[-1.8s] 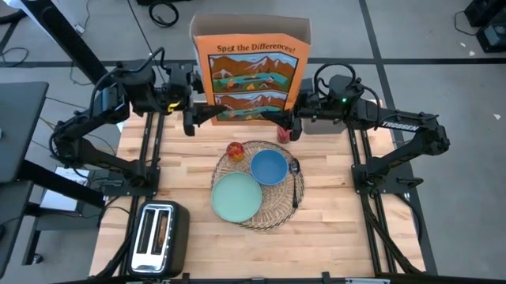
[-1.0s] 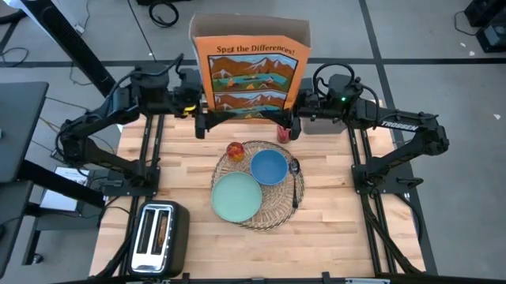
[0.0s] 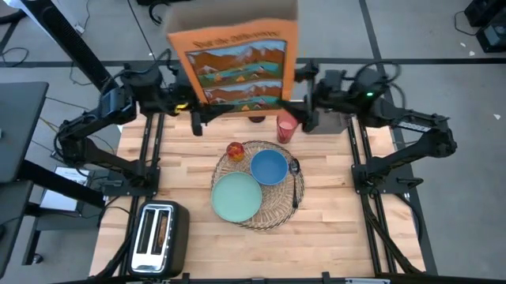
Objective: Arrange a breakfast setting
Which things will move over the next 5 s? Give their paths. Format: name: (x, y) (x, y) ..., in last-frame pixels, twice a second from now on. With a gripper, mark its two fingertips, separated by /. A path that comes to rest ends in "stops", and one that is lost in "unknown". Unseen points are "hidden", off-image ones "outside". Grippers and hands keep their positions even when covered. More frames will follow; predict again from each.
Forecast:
orange cereal box: (236, 56) (198, 38) (215, 42) (220, 42) (236, 45) (236, 44) (233, 41) (233, 38) (246, 42) (250, 43) (245, 42)
robot's left gripper: (230, 87)/(232, 106) (218, 64)/(219, 84) (230, 66)/(232, 85) (232, 65)/(235, 84) (245, 71)/(248, 90) (246, 72)/(248, 91) (244, 68)/(247, 87) (252, 66)/(254, 85) (264, 68)/(266, 87) (261, 67)/(263, 85) (260, 66)/(262, 84)
robot's right gripper: (277, 97)/(279, 71) (287, 95)/(290, 73) (257, 99)/(256, 77) (267, 92)/(264, 66) (283, 84)/(279, 57) (289, 75)/(288, 50) (275, 80)/(274, 58) (274, 83)/(272, 59) (273, 83)/(271, 60) (287, 78)/(284, 53) (301, 69)/(298, 47)

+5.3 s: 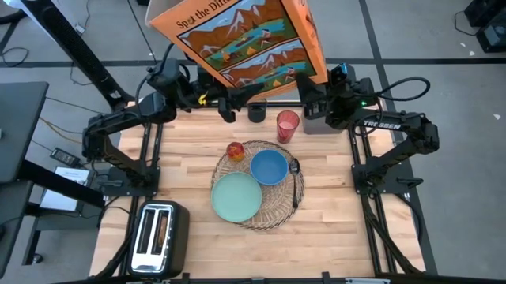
orange cereal box: (245, 42) (244, 42) (251, 48) (286, 75) (314, 107) (340, 140) (327, 151) (320, 148) (313, 144) (308, 139) (317, 123)
robot's left gripper: (260, 67)/(262, 87) (238, 73)/(240, 97) (191, 83)/(194, 105) (197, 83)/(199, 104) (227, 94)/(232, 112) (230, 102)/(238, 118) (242, 119)/(250, 134) (239, 129)/(247, 144) (232, 137)/(242, 151) (229, 141)/(241, 154) (246, 156)/(258, 169)
robot's right gripper: (299, 68)/(298, 49) (301, 66)/(299, 48) (308, 72)/(305, 55) (335, 99)/(329, 85) (354, 127)/(344, 114) (378, 142)/(363, 130) (370, 149)/(357, 139) (352, 153)/(343, 142) (340, 152)/(335, 141) (350, 145)/(344, 133) (363, 134)/(357, 121)

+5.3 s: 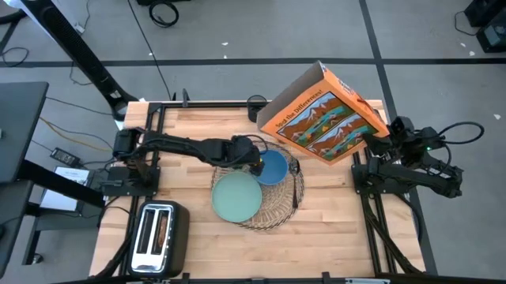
orange cereal box: (323, 114) (322, 112) (338, 103) (339, 101) (338, 101) (335, 103) (312, 105) (283, 84) (258, 89) (251, 101) (246, 111)
blue bowl: (269, 167) (269, 167) (270, 167) (267, 171) (265, 176) (259, 170) (209, 138) (204, 137) stops
robot's left gripper: (242, 157)/(257, 164) (245, 164)/(257, 168) (249, 166)/(256, 168) (252, 164)/(253, 165) (249, 167)/(250, 168) (243, 158)/(244, 158) (191, 130)/(192, 130) (190, 131)/(190, 131) (186, 127)/(190, 128) (180, 120)/(189, 122) (178, 118)/(186, 120)
robot's right gripper: (362, 132)/(357, 119) (361, 131)/(355, 118) (375, 127)/(369, 113) (377, 126)/(371, 112) (376, 126)/(370, 113) (375, 127)/(368, 114) (353, 125)/(347, 112) (322, 107)/(320, 97) (294, 104)/(294, 95) (284, 110)/(285, 101) (277, 119)/(278, 110)

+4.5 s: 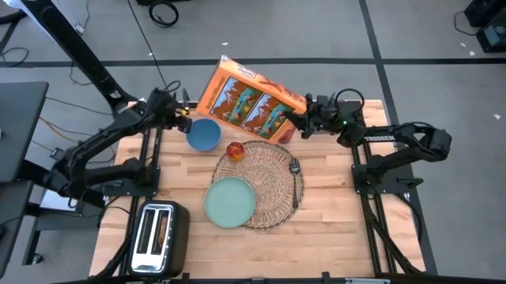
orange cereal box: (251, 101) (246, 111) (243, 116) (241, 118) (239, 120) (238, 121) (237, 121) (236, 124) (236, 127) (234, 125) (234, 123)
robot's left gripper: (180, 120)/(189, 122) (178, 118)/(186, 120) (179, 120)/(186, 123) (179, 120)/(186, 123) (183, 123)/(189, 127) (184, 129)/(190, 133) (184, 129)/(189, 134) (185, 131)/(190, 136) stops
robot's right gripper: (284, 110)/(285, 101) (277, 119)/(278, 110) (269, 122)/(272, 113) (266, 122)/(269, 112) (264, 123)/(267, 112) (264, 125)/(266, 114) (263, 123)/(266, 112) (263, 123)/(265, 111) stops

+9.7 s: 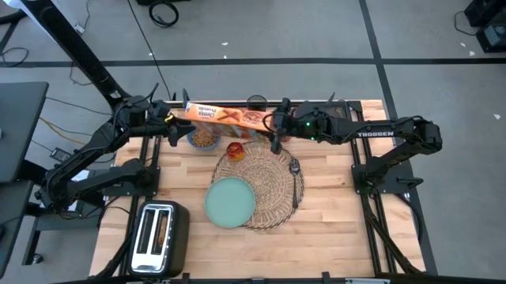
robot's left gripper: (192, 123)/(195, 128) (192, 124)/(195, 128) (192, 124)/(195, 129) (192, 124)/(195, 129) (192, 124)/(195, 129) (193, 122)/(196, 127) (193, 122)/(196, 127) (185, 115)/(187, 122) (177, 106)/(179, 115) (173, 110)/(175, 118) (170, 113)/(166, 124)

